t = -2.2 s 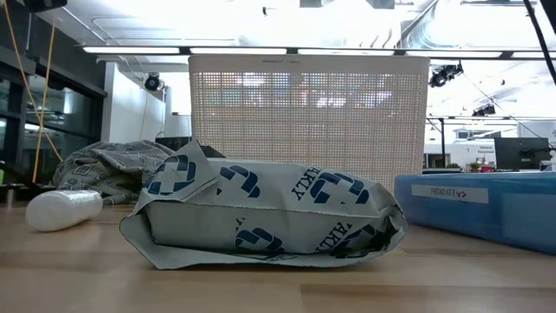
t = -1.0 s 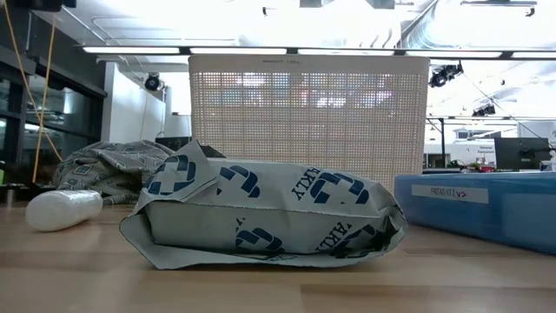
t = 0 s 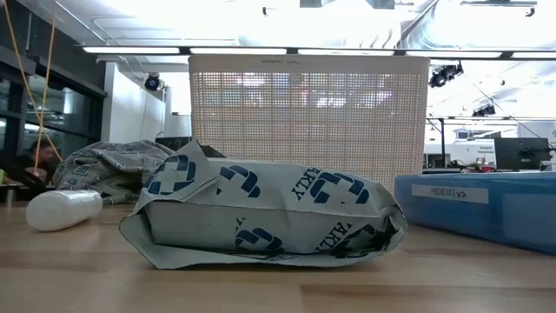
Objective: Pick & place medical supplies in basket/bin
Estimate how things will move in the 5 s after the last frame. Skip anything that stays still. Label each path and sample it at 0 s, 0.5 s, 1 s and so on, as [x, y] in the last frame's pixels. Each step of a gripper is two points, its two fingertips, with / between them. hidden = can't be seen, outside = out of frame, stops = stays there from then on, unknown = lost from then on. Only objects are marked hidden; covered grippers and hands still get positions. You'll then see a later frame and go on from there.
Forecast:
robot's left gripper: outside outside outside outside outside outside outside outside outside outside [5, 53]/[31, 56]

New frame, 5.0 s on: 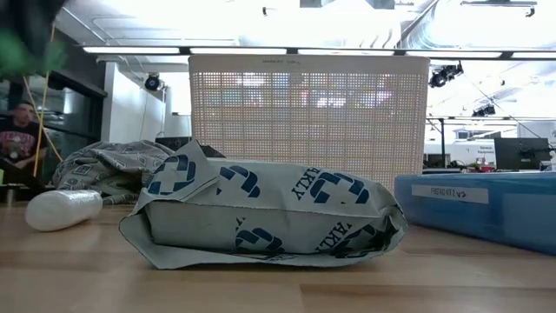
green soft item: [26, 55] hidden hidden hidden hidden [264, 28] hidden hidden hidden hidden hidden
robot's left gripper: [5, 53]/[31, 56] outside outside outside outside [268, 33]/[274, 30] [293, 81]/[299, 77] [285, 102]/[291, 98] [286, 106]/[293, 103] [289, 142]/[296, 139] [294, 168]/[301, 166]

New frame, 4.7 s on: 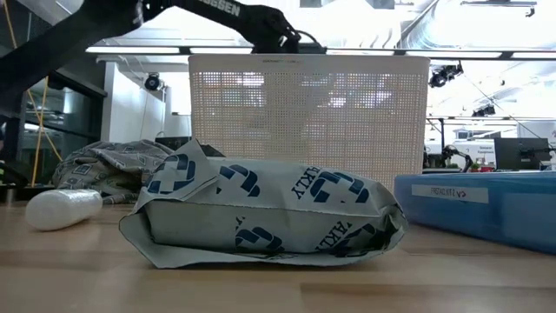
robot's left gripper: [290, 154]/[296, 151] [298, 170]/[305, 168] [296, 172]/[308, 169] [291, 172]/[313, 167] [284, 163]/[308, 156] [282, 132]/[304, 124] [272, 87]/[292, 74] [244, 17]/outside outside outside outside

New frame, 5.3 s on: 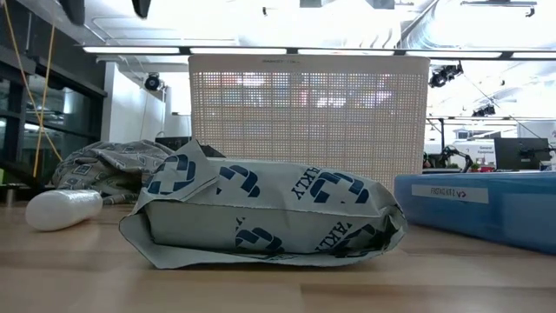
white gauze roll: [63, 210] [63, 210] [63, 210] [63, 210] [64, 210] [65, 210] [63, 208] [70, 175] [94, 96] hidden hidden
robot's left gripper: [69, 12]/[143, 6] [52, 82]/[136, 81] [27, 134]/[116, 135] [18, 188]/[112, 182] outside/[99, 213] [8, 233]/[105, 235] [36, 234]/[83, 234] [65, 196]/[92, 195] [121, 80]/[142, 77] outside outside

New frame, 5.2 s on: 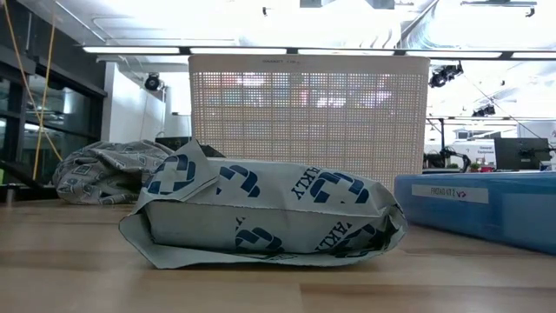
robot's left gripper: outside outside [276, 32]/[283, 28] [270, 81]/[277, 79] [263, 102]/[270, 100] [264, 111]/[271, 110] [263, 111]/[271, 110] [263, 142]/[271, 141] [263, 155]/[271, 155] [260, 163]/[268, 163] [261, 164]/[269, 164]

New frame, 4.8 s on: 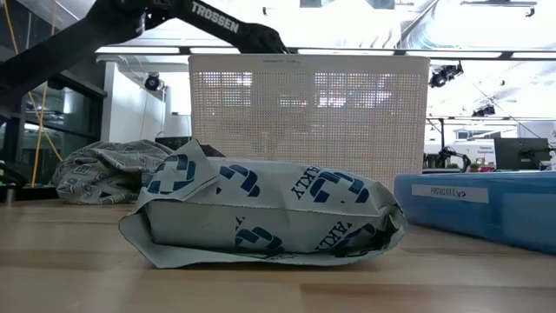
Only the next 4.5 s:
robot's left gripper: [261, 164]/[268, 164] [261, 164]/[269, 164] [256, 164]/[274, 164] [254, 164]/[281, 163] [251, 163]/[279, 162] [253, 162]/[281, 160] [267, 153]/[293, 150] [276, 130]/[303, 123] [283, 80]/[310, 68] [288, 23]/[314, 0]

